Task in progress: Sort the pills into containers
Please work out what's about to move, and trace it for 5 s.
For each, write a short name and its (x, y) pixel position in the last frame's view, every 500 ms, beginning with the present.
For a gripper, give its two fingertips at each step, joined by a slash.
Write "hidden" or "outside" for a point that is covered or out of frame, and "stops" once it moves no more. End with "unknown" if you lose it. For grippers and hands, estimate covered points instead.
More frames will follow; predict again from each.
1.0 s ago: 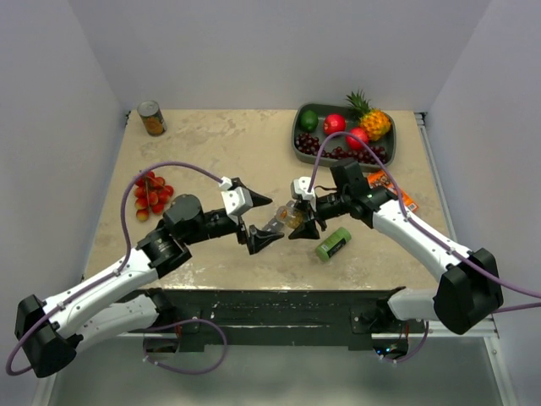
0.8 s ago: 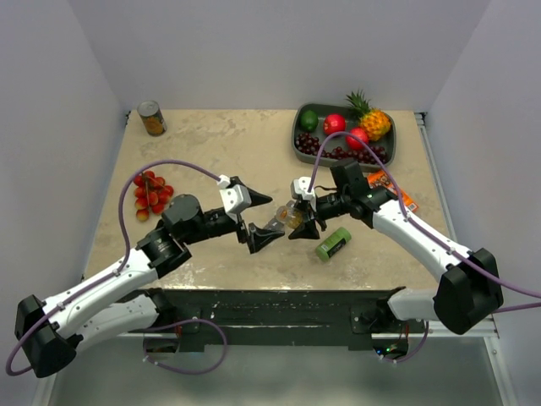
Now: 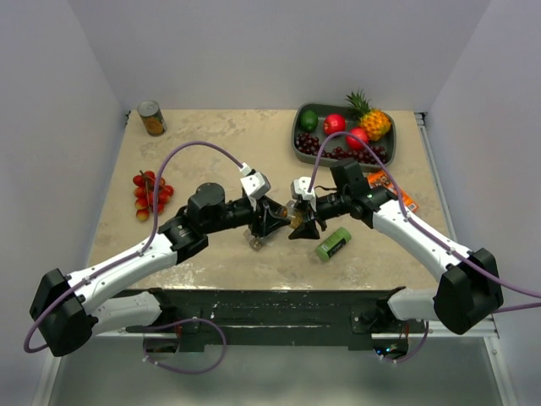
clear pill bottle: (290, 217) (289, 218) (271, 213) (228, 200) (200, 193) (197, 186) (197, 186) hidden (197, 186) stops
robot's left gripper: (284, 209)/(290, 220) (283, 210)/(289, 220) (268, 209)/(275, 218) (206, 189)/(219, 191) (185, 186)/(197, 186) (186, 180)/(200, 180) (181, 168)/(207, 170) (196, 190)/(218, 194) (217, 224)/(226, 225) (221, 232)/(229, 231) (233, 234)/(238, 233)
robot's right gripper: (289, 236)/(287, 220) (288, 236)/(286, 220) (291, 241)/(287, 211) (298, 231)/(298, 201) (298, 230)/(298, 200) (298, 230)/(298, 200) (299, 234)/(298, 205) (303, 246)/(295, 217) (289, 237)/(277, 213) (284, 237)/(273, 219) (283, 236)/(277, 224)

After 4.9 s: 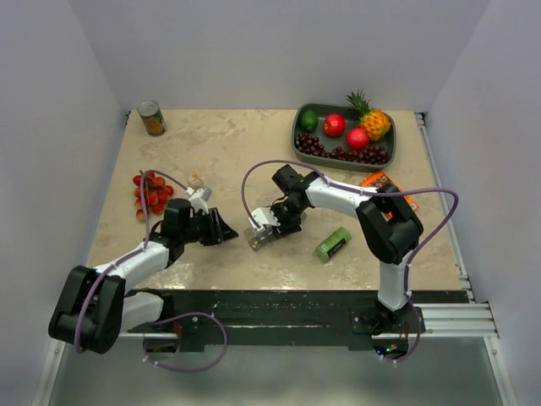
robot's left gripper: (231, 234)/(237, 234) (240, 222)/(244, 222) (250, 225)/(250, 225) (252, 235)/(252, 235) (252, 218)/(252, 218) (254, 236)/(254, 236) (253, 228)/(253, 228) (257, 241)/(257, 241) (247, 218)/(249, 218) (202, 186)/(224, 193) (181, 173)/(210, 185)
robot's right gripper: (283, 235)/(276, 222) (282, 235)/(277, 224) (281, 235)/(276, 224) (281, 235)/(276, 224) (281, 234)/(276, 224) (281, 234)/(276, 224) (281, 234)/(276, 223) (280, 233)/(276, 223) (280, 235)/(274, 217) (299, 213)/(300, 184) (352, 144)/(387, 125)

